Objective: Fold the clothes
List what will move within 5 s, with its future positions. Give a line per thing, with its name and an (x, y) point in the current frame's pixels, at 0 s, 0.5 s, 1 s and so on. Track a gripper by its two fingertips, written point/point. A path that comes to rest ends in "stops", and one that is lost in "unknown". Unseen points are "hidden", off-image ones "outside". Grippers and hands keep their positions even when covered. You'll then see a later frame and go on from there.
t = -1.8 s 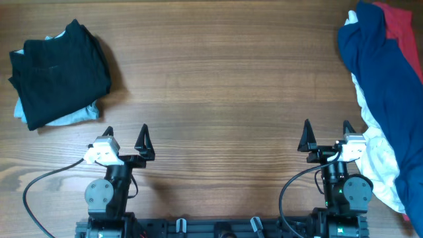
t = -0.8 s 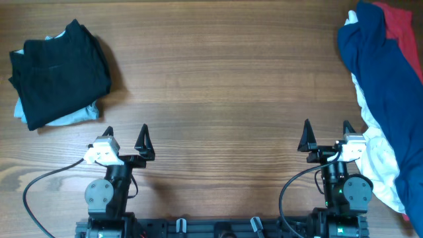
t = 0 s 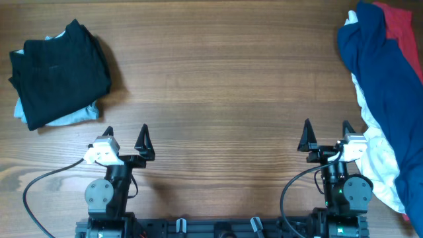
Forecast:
blue polo shirt: (393, 94) (393, 94) (393, 94) (393, 94) (393, 94) (393, 94) (393, 94) (393, 94) (393, 94) (392, 93) (375, 98)
robot's left gripper: (112, 127)/(144, 125) (114, 128)/(144, 125) (121, 127)/(151, 124) (120, 123)/(151, 116) (119, 120)/(150, 112) stops
robot's right gripper: (308, 120)/(343, 122) (308, 120)/(338, 123) (311, 110)/(343, 115) (310, 97)/(345, 103) (363, 102)/(392, 128) (416, 152)/outside (420, 166)/(422, 199) (422, 167)/outside (420, 169)/(421, 186) (415, 168)/(415, 168) (324, 101)/(324, 102)

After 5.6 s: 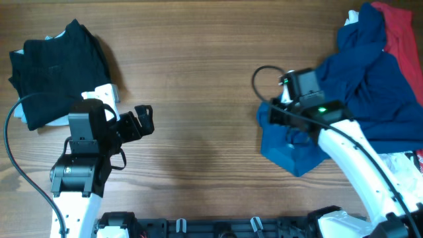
blue polo shirt: (349, 106) (349, 106) (349, 106) (349, 106) (349, 106) (338, 103) (312, 98) (285, 92) (275, 90) stops
robot's left gripper: (118, 117)/(150, 109) (118, 117)/(150, 109) (118, 117)/(150, 109) (118, 117)/(150, 109) (118, 117)/(150, 109) (118, 117)/(150, 109) (118, 116)/(150, 108) (124, 110)/(156, 104) (183, 101)/(213, 106) (215, 89)/(242, 95) (224, 91)/(248, 95)
robot's right gripper: (272, 110)/(276, 111) (315, 95)/(330, 102) (328, 94)/(340, 105) (338, 93)/(354, 103) (337, 102)/(337, 102) (344, 82)/(344, 82) (289, 66)/(289, 66) (253, 49)/(279, 60) (308, 82)/(341, 96) (312, 93)/(345, 107) (312, 93)/(345, 107)

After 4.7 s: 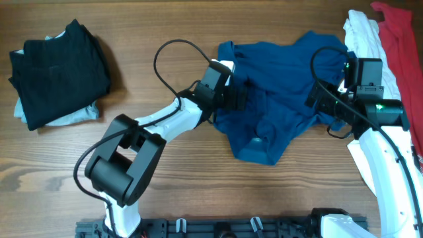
blue polo shirt: (275, 90) (275, 90) (274, 89) (258, 85) (243, 86) (242, 88) (241, 89) (241, 89) (241, 92) (237, 92) (235, 92)
robot's left gripper: (221, 90)/(248, 95) (228, 94)/(242, 96) (235, 96)/(235, 96) (151, 33)/(151, 33) (148, 89)/(171, 74) (208, 127)/(235, 118) (237, 146)/(263, 136) (240, 141)/(255, 135) (226, 147)/(226, 147) (182, 132)/(187, 127) (187, 143)/(196, 137)

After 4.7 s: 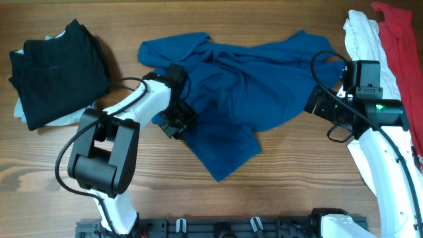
blue polo shirt: (235, 92) (235, 92) (233, 92) (222, 92) (218, 91) (218, 91) (218, 91) (218, 91) (216, 91) (213, 89) (210, 89)
robot's left gripper: (186, 138)/(193, 132) (189, 139)/(190, 139) (189, 139)/(189, 139) (125, 122)/(125, 122) (113, 130)/(119, 123) (137, 149)/(152, 139) (145, 148)/(160, 138) (152, 143)/(162, 135) (157, 140)/(160, 138) (145, 135)/(145, 135) (126, 130)/(126, 130)
robot's right gripper: (311, 101)/(344, 115) (311, 101)/(344, 115) (311, 102)/(344, 116) (307, 104)/(340, 117) (301, 113)/(331, 127) (300, 112)/(329, 126) (300, 112)/(329, 126) (300, 112)/(329, 127) (300, 112)/(329, 127) (301, 111)/(330, 127) (314, 107)/(342, 125)

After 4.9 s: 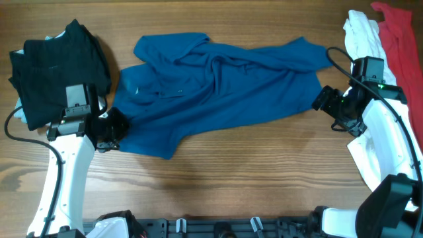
blue polo shirt: (210, 89) (210, 89) (210, 89) (210, 89) (210, 89) (212, 90) (215, 93) (209, 116) (210, 50) (202, 24) (222, 59)
robot's left gripper: (126, 130)/(126, 130) (125, 131)/(125, 131) (125, 131)/(125, 131) (126, 132)/(126, 132) (126, 133)/(126, 133) (122, 116)/(122, 116) (43, 58)/(43, 58) (61, 41)/(61, 41) outside outside (157, 86)/(157, 86)
robot's right gripper: (316, 106)/(343, 124) (309, 106)/(335, 123) (308, 101)/(329, 118) (314, 100)/(325, 112) (320, 104)/(320, 104) (340, 88)/(340, 88) outside (404, 39)/(404, 39) outside (391, 22)/(391, 22) (353, 86)/(354, 86)

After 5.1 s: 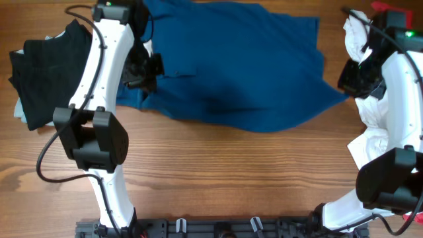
blue polo shirt: (226, 66) (225, 75) (225, 83) (225, 89) (230, 99) (230, 85) stops
robot's left gripper: (155, 93)/(155, 93) (142, 132)/(142, 132) (122, 152)/(122, 152) (122, 157)/(122, 157) (119, 157)/(119, 157) (121, 123)/(121, 123) (127, 102)/(127, 102) (129, 102)/(130, 101) (132, 100)/(133, 100) (131, 92)/(132, 91) (130, 86)/(131, 84)
robot's right gripper: (348, 94)/(349, 94) (338, 124)/(339, 124) (355, 131)/(355, 131) (354, 150)/(354, 150) (370, 151)/(370, 151) (367, 127)/(367, 127) (351, 120)/(351, 120) (342, 113)/(342, 113) (341, 109)/(341, 110) (343, 100)/(343, 101) (344, 99)/(344, 99)

